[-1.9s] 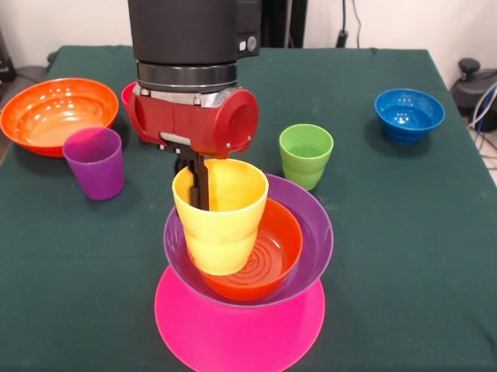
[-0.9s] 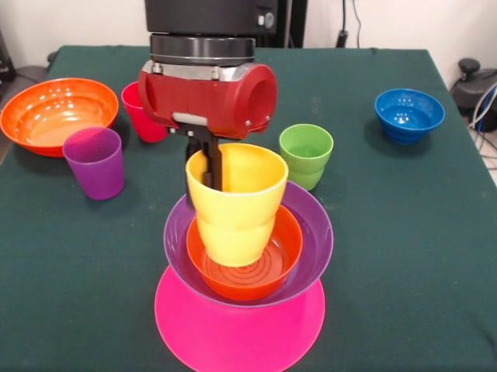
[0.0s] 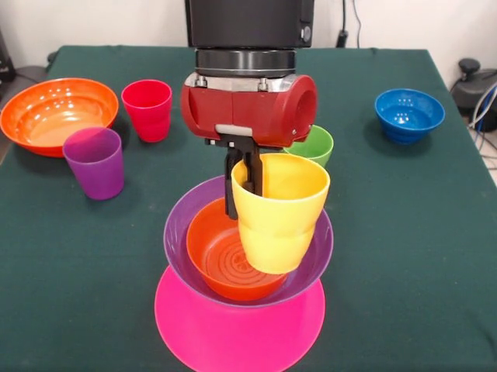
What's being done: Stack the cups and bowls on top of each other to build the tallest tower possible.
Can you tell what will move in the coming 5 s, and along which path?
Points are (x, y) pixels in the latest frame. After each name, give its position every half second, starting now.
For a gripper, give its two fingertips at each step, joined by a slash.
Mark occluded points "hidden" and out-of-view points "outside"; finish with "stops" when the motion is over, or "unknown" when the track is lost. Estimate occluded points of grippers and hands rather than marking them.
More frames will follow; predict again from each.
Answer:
yellow cup: (280, 212) (279, 211) (276, 210) (272, 210) (265, 211) (257, 213) (248, 217) (243, 223) (234, 235) (219, 237) (205, 230)
small red-orange bowl: (245, 248) (245, 248) (245, 248) (245, 248) (245, 248) (245, 248) (245, 248) (245, 248) (245, 248) (234, 244) (225, 238)
gripper: (247, 218)/(247, 218) (244, 218)/(244, 218) (245, 216)/(245, 216) (239, 216)/(239, 216) (235, 216)/(235, 216) (226, 218)/(226, 218) (214, 222)/(214, 222) (215, 227)/(215, 227) (218, 230)/(210, 228) (221, 233)/(190, 222) (213, 230)/(183, 218)

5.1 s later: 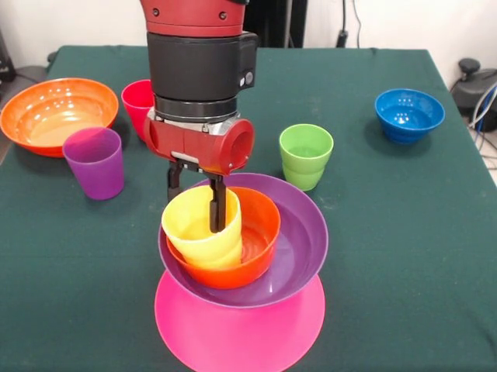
gripper: (213, 228)/(183, 217) (214, 217)/(183, 206) (205, 190)/(171, 180) (197, 178)/(162, 168) (149, 173)/(119, 163) (122, 153)/(97, 143) (129, 147)/(107, 137) (134, 160)/(114, 150) (119, 161)/(100, 150) (116, 159)/(97, 148) (130, 169)/(111, 158)

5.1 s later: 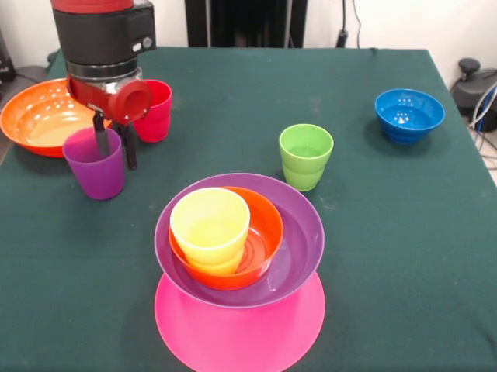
translucent purple cup: (95, 163) (95, 163) (98, 165) (98, 165) (99, 165) (99, 165) (99, 165) (99, 165) (102, 157) (100, 155) (85, 132)
gripper: (127, 167)/(109, 156) (125, 176)/(107, 165) (113, 178)/(95, 166) (112, 178)/(94, 167) (109, 162)/(91, 151) (101, 147)/(82, 137) (108, 151)/(89, 141) (121, 161)/(103, 151) (134, 166)/(125, 160) (117, 159)/(117, 159) (104, 140)/(104, 140)

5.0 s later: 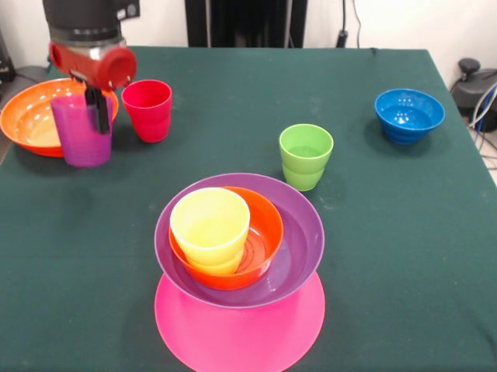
translucent purple cup: (83, 129) (79, 95) (110, 92) (155, 82) (195, 49) (230, 33) (265, 42) (239, 55) (180, 78) (158, 100) (150, 127)
gripper: (97, 123)/(97, 123) (99, 87)/(99, 87) (144, 83)/(144, 83) (200, 67)/(200, 67) (250, 21)/(250, 21) outside (331, 21)/(331, 21) (280, 52)/(280, 52) (217, 82)/(217, 82) (179, 111)/(179, 111) (194, 142)/(194, 142)

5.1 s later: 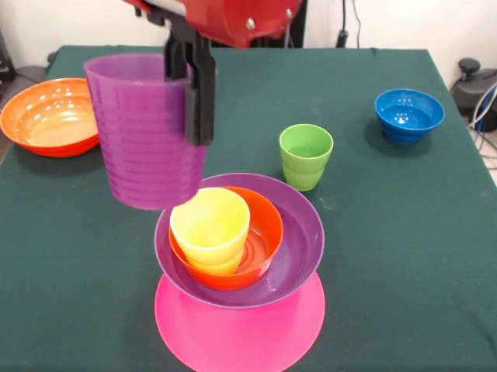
translucent purple cup: (149, 129) (176, 162) (196, 170) (193, 165) (202, 163) (214, 163) (213, 168) (196, 168) (179, 170) (175, 177) (178, 185)
gripper: (194, 142)/(194, 142) (222, 181)/(222, 181) (239, 184)/(239, 184) (235, 178)/(235, 178) (236, 176)/(236, 176) (256, 177)/(256, 177) (250, 182)/(250, 182) (235, 183)/(235, 183) (218, 185)/(218, 185) (213, 192)/(213, 192) (215, 200)/(215, 200)

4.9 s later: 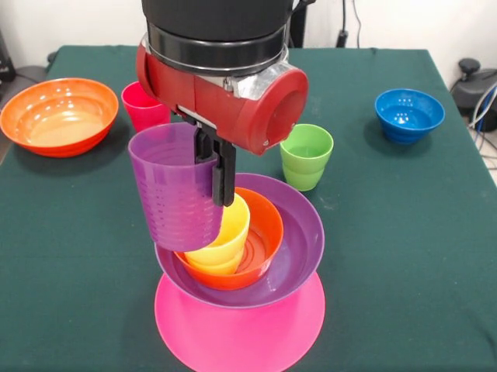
translucent purple cup: (178, 185) (179, 186) (178, 186) (179, 185) (185, 180) (193, 179) (196, 184) (196, 186) (193, 181) (195, 178) (207, 178)
gripper: (216, 199)/(216, 199) (216, 200)/(216, 200) (211, 201)/(211, 201) (211, 199)/(211, 199) (220, 194)/(220, 194) (227, 193)/(227, 193) (232, 198)/(232, 198) (232, 200)/(232, 200) (226, 195)/(226, 195) (229, 192)/(229, 192) (240, 192)/(240, 192)

